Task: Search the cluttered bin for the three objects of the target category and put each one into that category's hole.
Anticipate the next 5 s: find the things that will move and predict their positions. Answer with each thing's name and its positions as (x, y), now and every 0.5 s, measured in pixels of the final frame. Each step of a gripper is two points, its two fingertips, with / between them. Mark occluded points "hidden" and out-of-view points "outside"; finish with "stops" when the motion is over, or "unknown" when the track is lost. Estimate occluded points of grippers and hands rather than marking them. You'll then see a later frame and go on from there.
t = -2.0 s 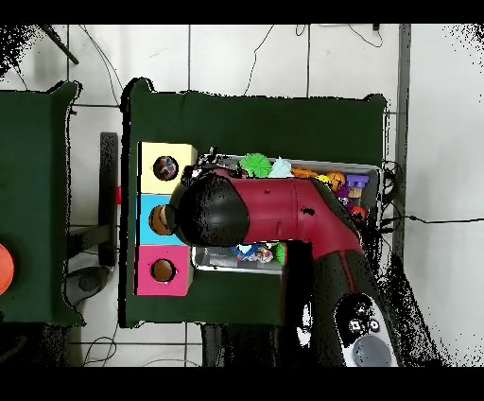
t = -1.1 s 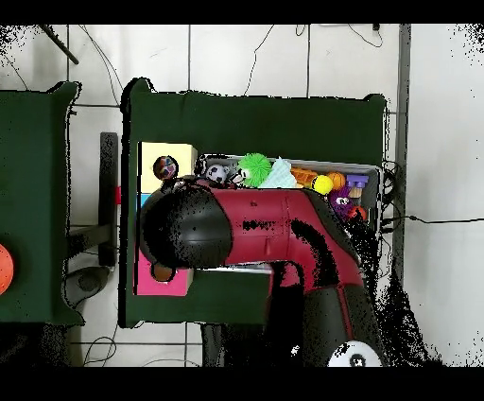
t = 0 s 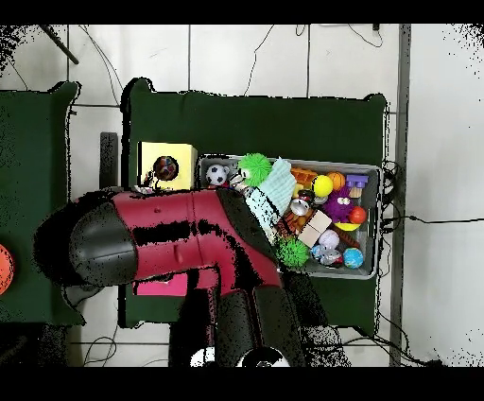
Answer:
gripper: (149, 195)/(149, 195) (141, 188)/(141, 188) (148, 187)/(148, 187) (149, 186)/(149, 186) (146, 181)/(146, 181) (141, 166)/(141, 166) (137, 145)/(137, 145) (130, 135)/(130, 135) (132, 135)/(132, 135) (135, 131)/(135, 131) (140, 128)/(140, 128)

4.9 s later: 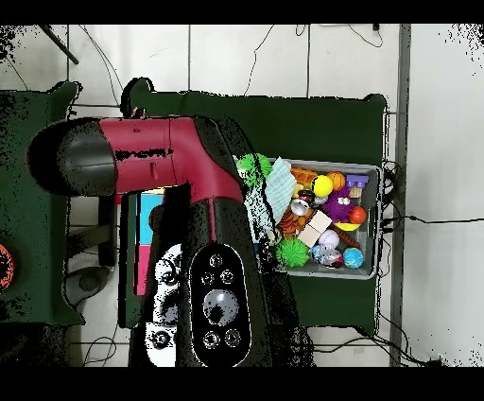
polka-dot cloth: hidden (144, 138) (146, 141) (152, 150) (155, 154) (155, 156) (157, 163) (165, 176) (169, 179) (170, 180) (175, 184)
gripper: (138, 130)/(138, 130) (147, 130)/(147, 130) (161, 146)/(161, 146) (170, 164)/(170, 164) (171, 169)/(171, 169) (173, 170)/(173, 170) (178, 183)/(178, 183) (188, 204)/(188, 204) (192, 206)/(192, 206) (185, 205)/(190, 205) (178, 206)/(195, 207)

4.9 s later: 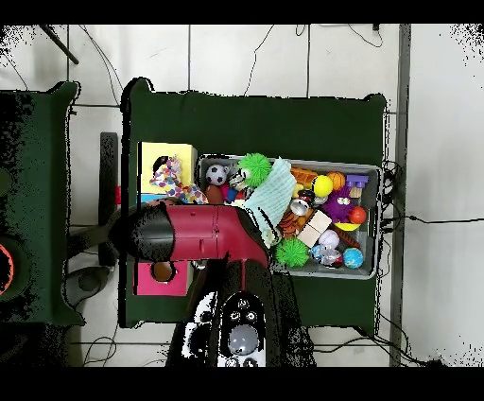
polka-dot cloth: (175, 184) (175, 183) (171, 179) (169, 174) (169, 171) stops
gripper: (178, 206)/(195, 207) (175, 204)/(192, 206) (163, 194)/(180, 195) (169, 188)/(169, 188) (171, 181)/(171, 181) (169, 186)/(169, 186) (168, 186)/(168, 186) (170, 189)/(170, 189) (171, 192)/(171, 192) (170, 188)/(170, 188) (165, 186)/(165, 186)

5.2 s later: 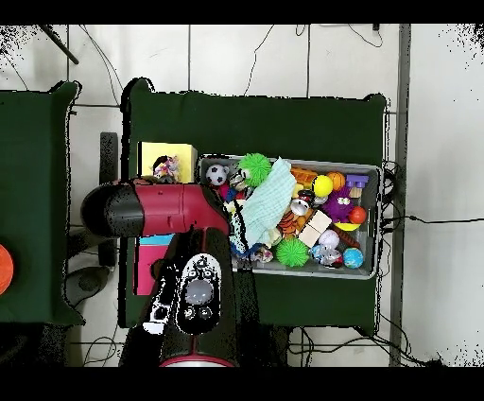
gripper: (163, 183)/(163, 183) (164, 174)/(164, 174) (166, 169)/(166, 169) (166, 166)/(166, 166) (166, 173)/(166, 173) (170, 171)/(170, 171) (165, 167)/(165, 167) (153, 161)/(153, 161) (147, 153)/(147, 153) (147, 146)/(147, 146) (173, 139)/(173, 139)

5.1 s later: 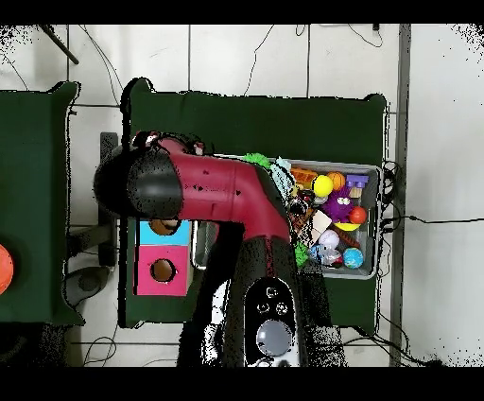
gripper: (178, 138)/(178, 138) (214, 133)/(214, 133) (233, 134)/(233, 134) (240, 137)/(240, 137) (255, 140)/(255, 140) (252, 138)/(256, 138) (240, 138)/(257, 140) (241, 144)/(258, 145) (265, 142)/(282, 143) (279, 143)/(295, 143) (273, 156)/(289, 156)

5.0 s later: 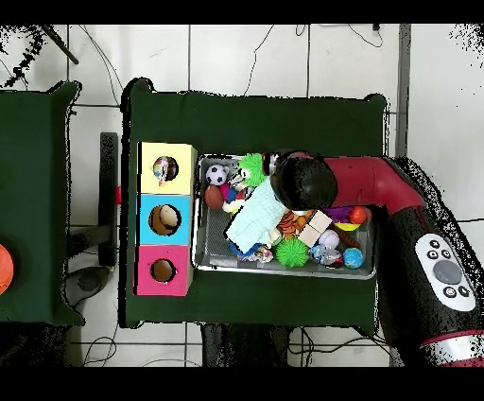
light blue towel: (263, 206) (263, 206) (263, 206) (260, 209) (258, 212) (257, 215) (266, 220) (287, 233) (299, 230) (306, 219) (311, 211)
gripper: (273, 157)/(289, 157) (272, 176)/(288, 176) (270, 183)/(284, 181) (262, 191)/(276, 190) (263, 191)/(271, 190) (265, 194)/(265, 194) (280, 208)/(280, 208) (315, 227)/(315, 227) (325, 220)/(325, 220) (328, 204)/(328, 204) (330, 192)/(346, 191)

